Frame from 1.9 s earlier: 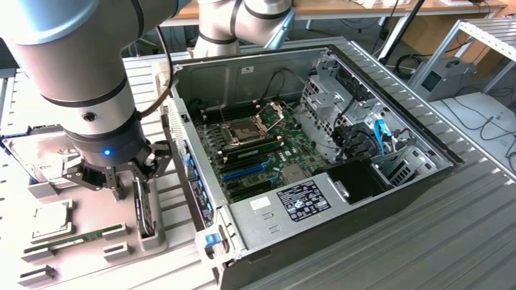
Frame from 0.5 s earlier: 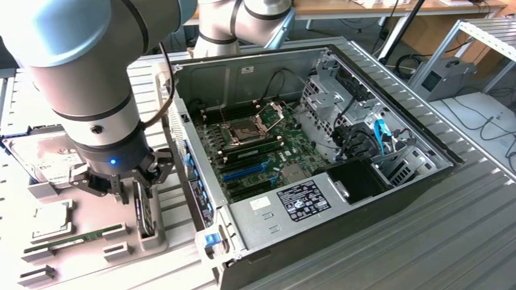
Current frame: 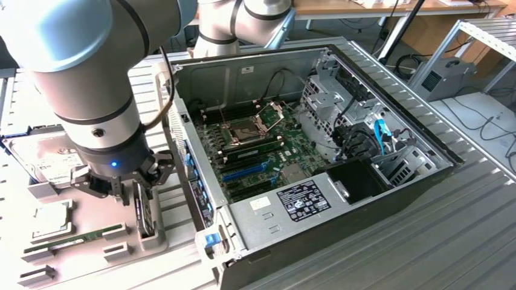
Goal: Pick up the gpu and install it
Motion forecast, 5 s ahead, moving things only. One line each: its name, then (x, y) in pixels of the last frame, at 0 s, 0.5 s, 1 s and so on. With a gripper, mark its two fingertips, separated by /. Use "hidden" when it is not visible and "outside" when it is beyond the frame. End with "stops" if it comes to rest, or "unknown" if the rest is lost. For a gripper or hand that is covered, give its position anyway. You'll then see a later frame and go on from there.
small green graphics card: (143, 208) (143, 208) (143, 208) (143, 208) (143, 206) (142, 205) (141, 204) (140, 202) (138, 198) (136, 193) (134, 189)
gripper: (150, 195)/(130, 200) (151, 195)/(130, 201) (151, 196)/(130, 201) (146, 197)/(135, 200) (146, 197)/(135, 200) (146, 197)/(135, 200) (146, 197)/(135, 199) (144, 193)/(134, 196) (142, 186)/(131, 189) (139, 179)/(128, 181) (139, 177)/(127, 179)

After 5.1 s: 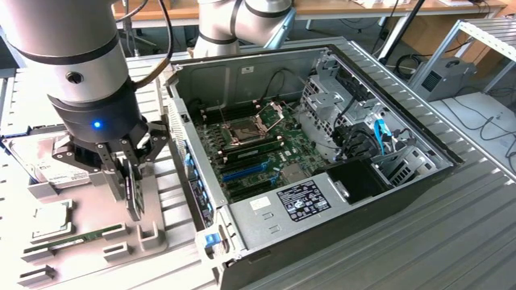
small green graphics card: (134, 188) (133, 188) (133, 186) (132, 184) (132, 183) (131, 182) (131, 181) (129, 179) (129, 178) stops
gripper: (138, 176)/(127, 179) (138, 175)/(126, 178) (137, 173)/(125, 176) (137, 172)/(125, 174) (136, 170)/(124, 173) (136, 168)/(123, 171) (135, 167)/(123, 170) (135, 166)/(122, 168) (134, 164)/(121, 166) stops

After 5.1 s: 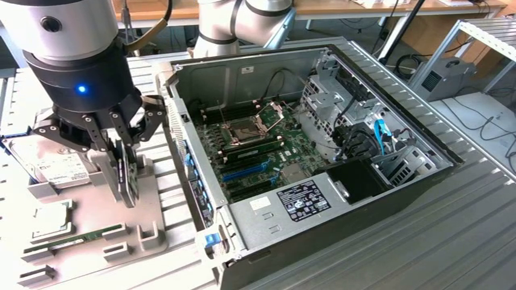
small green graphics card: (127, 174) (126, 172) (125, 170) (125, 167) (124, 165) (123, 164) (123, 163) (122, 161) (121, 159) (120, 156) (119, 155)
gripper: (133, 159)/(120, 162) (132, 157)/(119, 160) (131, 155)/(118, 158) (130, 152)/(116, 155) (129, 150)/(115, 152) (128, 148)/(115, 151) (128, 147)/(114, 150) (128, 146)/(114, 148) (127, 143)/(113, 145) (126, 140)/(111, 143) (125, 138)/(110, 140)

